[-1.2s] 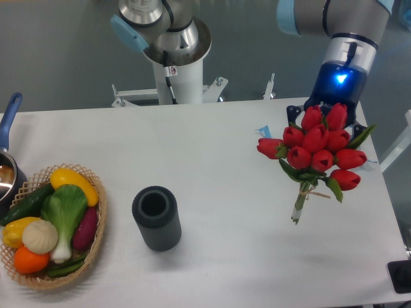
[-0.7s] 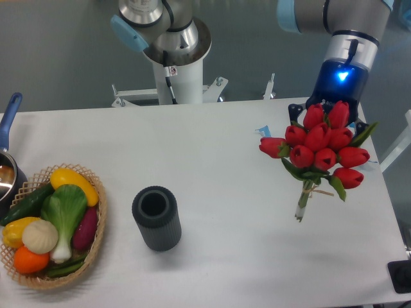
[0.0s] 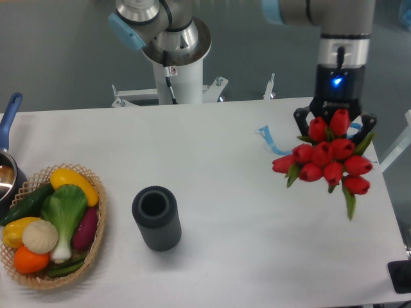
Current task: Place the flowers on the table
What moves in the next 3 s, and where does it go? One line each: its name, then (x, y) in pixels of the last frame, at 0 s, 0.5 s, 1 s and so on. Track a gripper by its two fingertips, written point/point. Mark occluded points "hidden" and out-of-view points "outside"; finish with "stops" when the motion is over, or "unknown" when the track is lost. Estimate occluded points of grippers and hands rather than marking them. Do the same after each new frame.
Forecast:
red tulip bouquet: (326, 158) (299, 188) (279, 211) (270, 224) (266, 232) stops
gripper: (340, 163)/(321, 161) (316, 176)/(301, 173) (294, 201)/(282, 196) (281, 217)/(271, 210) (292, 223)/(261, 205) (341, 182)/(301, 168) (384, 129)/(346, 110)

